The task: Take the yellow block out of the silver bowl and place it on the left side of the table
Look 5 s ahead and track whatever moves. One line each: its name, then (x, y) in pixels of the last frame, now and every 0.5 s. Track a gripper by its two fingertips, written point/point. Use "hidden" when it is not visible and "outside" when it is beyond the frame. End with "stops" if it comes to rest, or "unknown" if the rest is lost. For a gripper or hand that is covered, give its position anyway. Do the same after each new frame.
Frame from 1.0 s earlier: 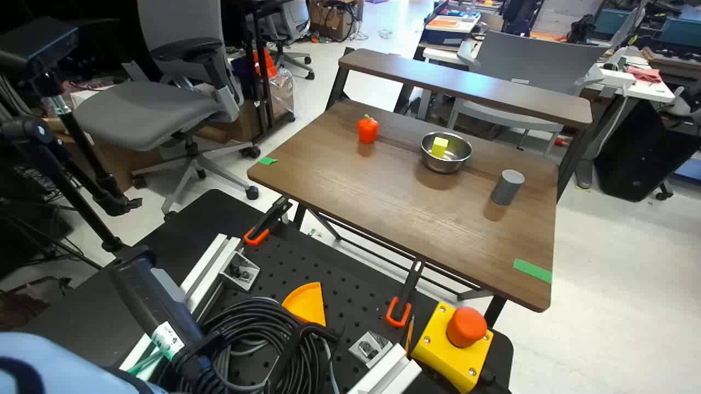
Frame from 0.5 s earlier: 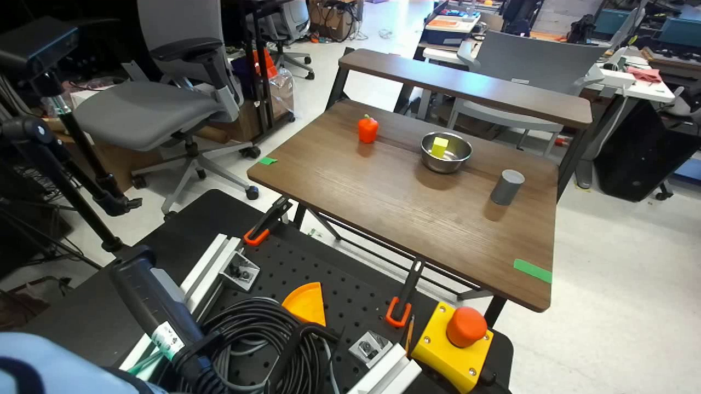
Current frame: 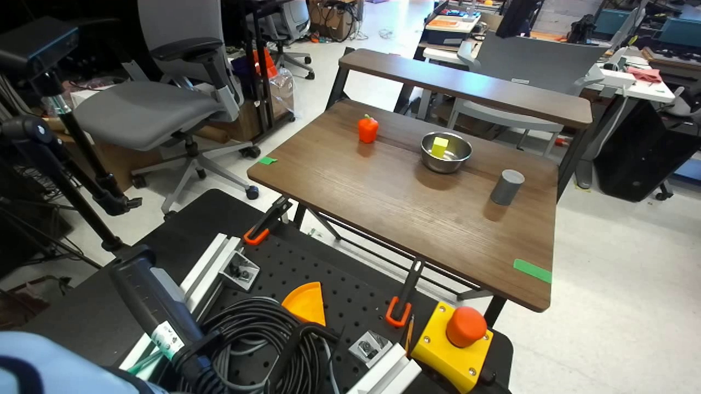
yellow block: (439, 148) (439, 148) (439, 148) (439, 148) (439, 148) (439, 148) (439, 148) (439, 148) (441, 146) (431, 114) (408, 118)
gripper: (507, 36)/outside (492, 81)/(427, 60) (486, 107)/(440, 98) (480, 115)/(443, 107) (461, 129)/(428, 120) (448, 137)/(416, 127) (460, 143)/(429, 131) (456, 154)/(432, 145) (449, 151)/(438, 147) (452, 105)/(440, 101) (405, 111)/(391, 107)

